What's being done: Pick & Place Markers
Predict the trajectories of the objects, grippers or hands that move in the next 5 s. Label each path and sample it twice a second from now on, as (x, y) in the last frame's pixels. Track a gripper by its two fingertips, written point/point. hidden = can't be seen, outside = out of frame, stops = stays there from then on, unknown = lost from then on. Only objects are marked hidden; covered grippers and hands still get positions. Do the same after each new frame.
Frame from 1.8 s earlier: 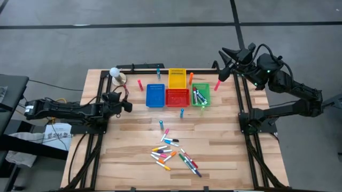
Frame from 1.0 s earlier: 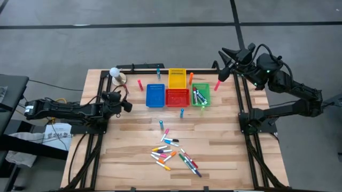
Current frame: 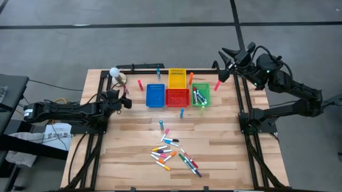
pink marker: (126, 89) (126, 89) (126, 89) (126, 89) (126, 89) (126, 89) (126, 89) (127, 89) (129, 88) (132, 90) (134, 80)
robot's left gripper: (120, 90)/(126, 92) (121, 89)/(127, 92) (123, 88)/(128, 91) (123, 87)/(128, 90) (124, 86)/(129, 89) (125, 85)/(130, 88) (126, 85)/(129, 87) (127, 85)/(129, 86) (129, 84)/(131, 86) (132, 86)/(134, 88) (131, 75)/(132, 77)
robot's right gripper: (219, 51)/(221, 49) (222, 46)/(225, 43) (223, 45)/(226, 43) (223, 45)/(226, 43) (223, 45)/(226, 43) (223, 45)/(225, 43) (223, 45)/(225, 43) (223, 45)/(226, 42) (222, 45)/(224, 43) (218, 48)/(221, 46) (216, 48)/(219, 46)

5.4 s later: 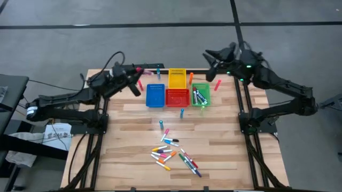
pink marker: (145, 71) (158, 61) (169, 61) (173, 64) (174, 66) (174, 65) (175, 65) (193, 62) (198, 80) (199, 88) (199, 92)
robot's left gripper: (143, 67)/(145, 69) (157, 55)/(157, 57) (169, 54)/(169, 56) (172, 58)/(173, 61) (174, 61)/(174, 64) (174, 60)/(174, 63) (158, 41)/(162, 49) (153, 41)/(157, 48) (154, 43)/(158, 49) (155, 45)/(158, 51) (155, 46)/(159, 52)
robot's right gripper: (201, 54)/(203, 52) (186, 65)/(187, 62) (185, 63)/(186, 58) (173, 71)/(175, 62) (171, 69)/(173, 61) (172, 67)/(172, 65) (174, 66)/(175, 64) (193, 68)/(194, 66) (199, 84)/(200, 83) (199, 91)/(200, 90) (199, 92)/(201, 90)

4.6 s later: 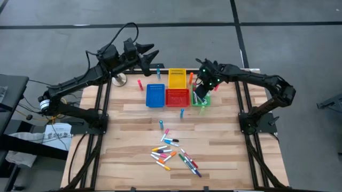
pink marker: (199, 90) (199, 93) (198, 95) stops
robot's left gripper: (155, 45)/(158, 51) (155, 46)/(159, 51) (155, 46)/(159, 52) (155, 46)/(159, 52) (155, 47)/(159, 53) (154, 51)/(159, 55) (155, 61)/(159, 63) (158, 64)/(161, 67) (158, 65)/(161, 69) (159, 68)/(161, 73) (158, 68)/(160, 73)
robot's right gripper: (199, 91)/(200, 90) (199, 93)/(201, 91) (200, 94)/(202, 92) (199, 95)/(202, 92) (200, 92)/(203, 89) (208, 74)/(211, 72) (215, 68)/(218, 65) (213, 68)/(217, 65) stops

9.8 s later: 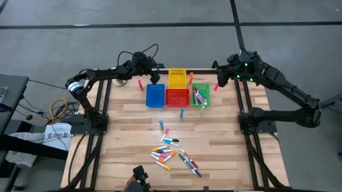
robot's left gripper: (157, 66)/(161, 72) (157, 66)/(161, 72) (158, 66)/(161, 72) (159, 68)/(162, 74) (159, 68)/(162, 74) (159, 69)/(162, 75) (159, 69)/(162, 74) (159, 69)/(161, 73) (159, 70)/(161, 72) (159, 69)/(160, 71) (158, 62)/(159, 64)

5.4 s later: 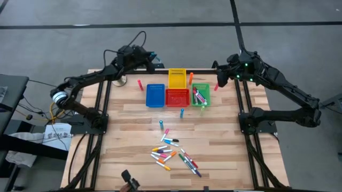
blue marker: (156, 57) (163, 63) (174, 85) (175, 93) (177, 96) (179, 98) (180, 98) (181, 98) (184, 99) (191, 98) (198, 97)
robot's left gripper: (155, 53)/(156, 55) (161, 59)/(163, 61) (171, 80)/(172, 83) (173, 89)/(174, 92) (176, 90)/(176, 93) (177, 92)/(178, 95) (178, 93)/(179, 96) (178, 91)/(179, 95) (171, 80)/(172, 89) (154, 73)/(155, 81) (153, 75)/(153, 83)
robot's right gripper: (213, 71)/(217, 68) (198, 79)/(201, 74) (183, 99)/(183, 93) (179, 108)/(180, 101) (179, 103)/(180, 94) (179, 102)/(180, 95) (179, 99)/(180, 97) (179, 100)/(180, 98) (181, 101)/(181, 100) (196, 94)/(197, 92) (201, 94)/(202, 93)

